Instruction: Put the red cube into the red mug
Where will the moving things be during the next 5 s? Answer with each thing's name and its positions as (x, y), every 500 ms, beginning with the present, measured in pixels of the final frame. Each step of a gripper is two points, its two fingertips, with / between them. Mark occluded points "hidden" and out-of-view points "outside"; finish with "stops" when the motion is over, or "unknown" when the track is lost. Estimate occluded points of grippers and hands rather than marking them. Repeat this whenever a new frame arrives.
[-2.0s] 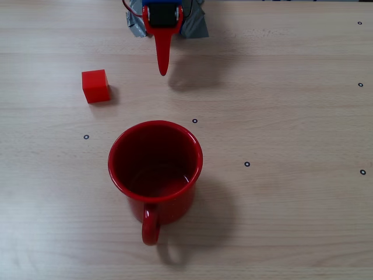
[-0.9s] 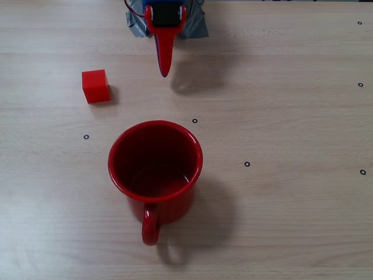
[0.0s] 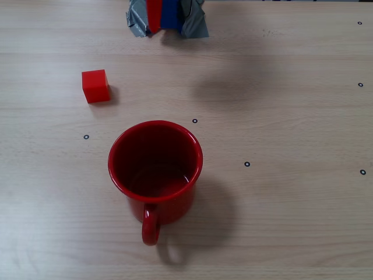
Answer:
robot gripper: (154, 33)/(154, 32) (137, 17)/(137, 16) (112, 16)/(113, 13) (102, 42)/(104, 27) (91, 69)/(95, 41) (79, 88)/(87, 51) (79, 98)/(88, 59) (94, 111)/(96, 67) (104, 120)/(97, 73) (102, 116)/(96, 77) (97, 105)/(95, 79)

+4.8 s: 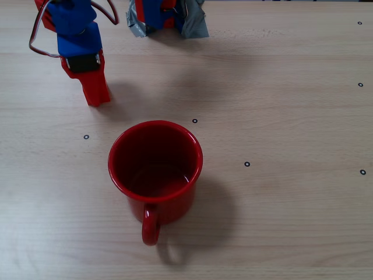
red cube: (96, 89) (98, 85) (86, 60) (82, 35) (104, 22) (128, 46) (140, 101) (150, 140) (156, 150) (151, 183) (157, 180)
robot gripper: (96, 106)/(94, 79) (98, 103)/(96, 78) (85, 80)/(85, 51) (80, 56)/(82, 26) (102, 44)/(103, 12) (125, 69)/(126, 35) (138, 127)/(138, 90) (147, 166)/(147, 129) (153, 175)/(154, 139) (153, 194)/(153, 142) (152, 202)/(153, 141)

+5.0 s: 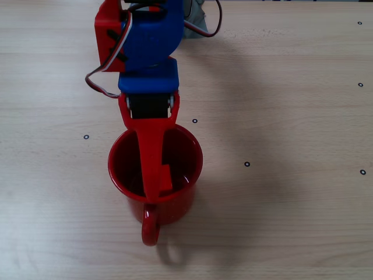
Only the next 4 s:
robot gripper: (152, 202)/(153, 141) (146, 163)/(147, 123) (140, 124)/(141, 105) (132, 38)/(132, 35) outside outside (160, 72)/(160, 72) (163, 76)/(162, 76) (163, 77)/(163, 77)

